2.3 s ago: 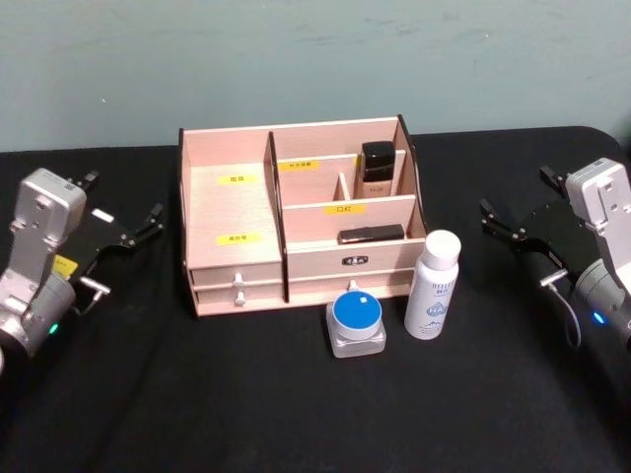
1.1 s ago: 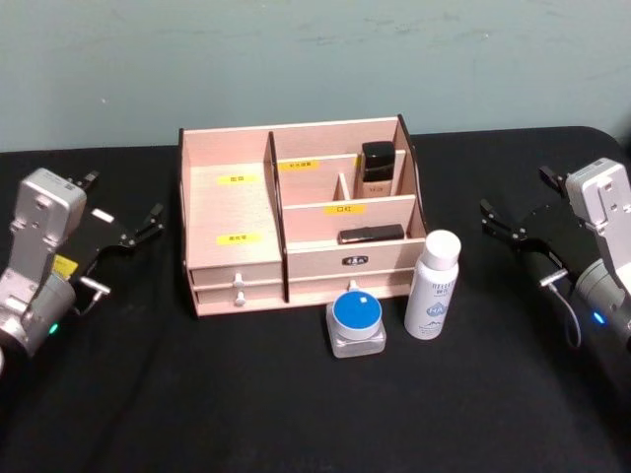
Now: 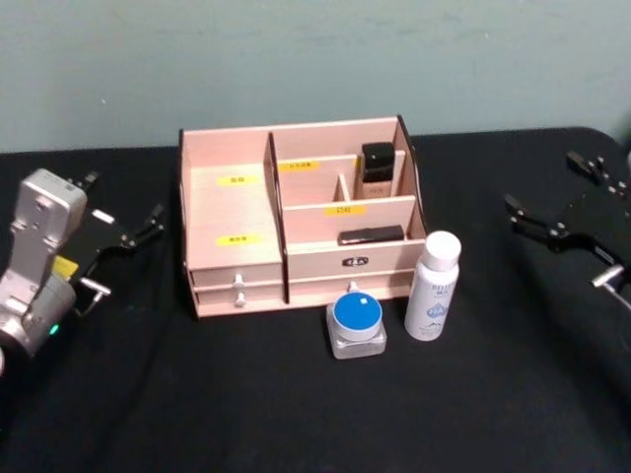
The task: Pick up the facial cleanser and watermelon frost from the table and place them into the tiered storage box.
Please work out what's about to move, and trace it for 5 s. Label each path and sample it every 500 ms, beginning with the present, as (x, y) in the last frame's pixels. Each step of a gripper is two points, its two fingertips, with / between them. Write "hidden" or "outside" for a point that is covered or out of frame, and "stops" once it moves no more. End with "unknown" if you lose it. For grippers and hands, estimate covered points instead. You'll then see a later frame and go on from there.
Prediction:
robot's right gripper: (513, 202)/(572, 161) (521, 217)/(582, 167) (470, 248)/(524, 197) (434, 272)/(482, 224) (427, 283)/(473, 238) (428, 287)/(473, 246) (421, 285)/(465, 246) (414, 283)/(457, 244) (412, 281)/(455, 243) (420, 273)/(447, 250) (420, 273)/(446, 250)

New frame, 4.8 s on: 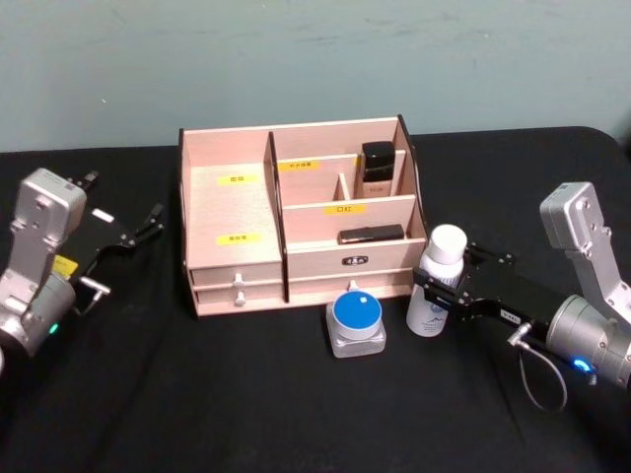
white bottle: (437, 281) (429, 274) (415, 247) (385, 188) (345, 153) (329, 145) (321, 144) (318, 144) (317, 144) (320, 143) (323, 140)
robot's right gripper: (420, 273)/(447, 250) (412, 265)/(438, 241) (396, 241)/(421, 212) (363, 182)/(388, 151) (320, 144)/(344, 114) (308, 140)/(332, 111) (300, 140)/(324, 111) (297, 140)/(321, 111) (298, 142)/(321, 114) (303, 140)/(327, 112) (304, 137)/(328, 110)

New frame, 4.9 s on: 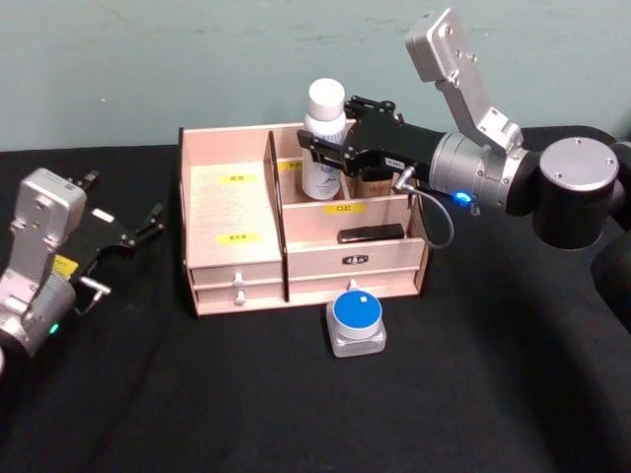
white bottle: (323, 139) (323, 143) (319, 161) (318, 169) (316, 172) stops
robot's right gripper: (305, 137)/(328, 109) (305, 141)/(328, 114) (302, 158)/(324, 132) (302, 165)/(324, 140) (297, 172)/(330, 133) (313, 180)/(350, 133) (345, 250)/(383, 200) (362, 336)/(400, 287) (360, 350)/(398, 303) (351, 346)/(387, 297) (350, 341)/(386, 292)

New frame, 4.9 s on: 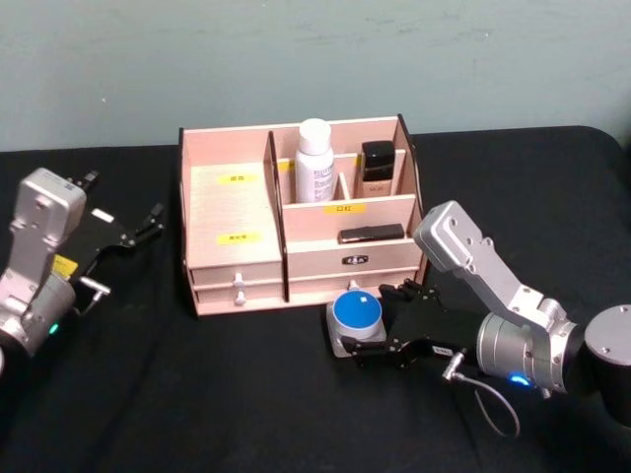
clear jar with blue lid: (356, 324) (356, 324) (356, 324) (356, 324) (356, 323) (356, 323) (346, 316) (297, 295) (246, 243) (240, 221) (238, 210)
robot's right gripper: (349, 342)/(385, 293) (349, 338)/(385, 290) (346, 337)/(381, 290) (344, 340)/(379, 292) (347, 334)/(375, 297) (349, 333)/(374, 299) (342, 327)/(367, 292) (291, 305)/(314, 264) (240, 254)/(263, 211) (234, 228)/(258, 189) (232, 219)/(255, 181)

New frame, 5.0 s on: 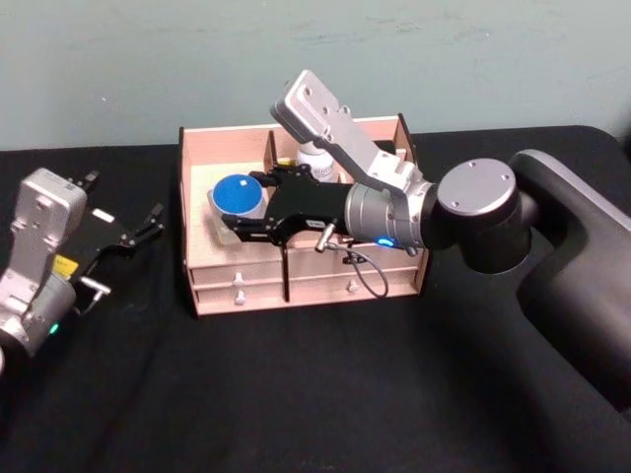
robot's right gripper: (232, 219)/(255, 181) (234, 216)/(259, 179) (232, 220)/(262, 175) (231, 218)/(265, 166) (254, 191)/(295, 135) (312, 165)/(360, 113) (302, 170)/(349, 118) (310, 157)/(359, 109) (340, 138)/(392, 94) (389, 109)/(447, 71) (438, 97)/(501, 65)

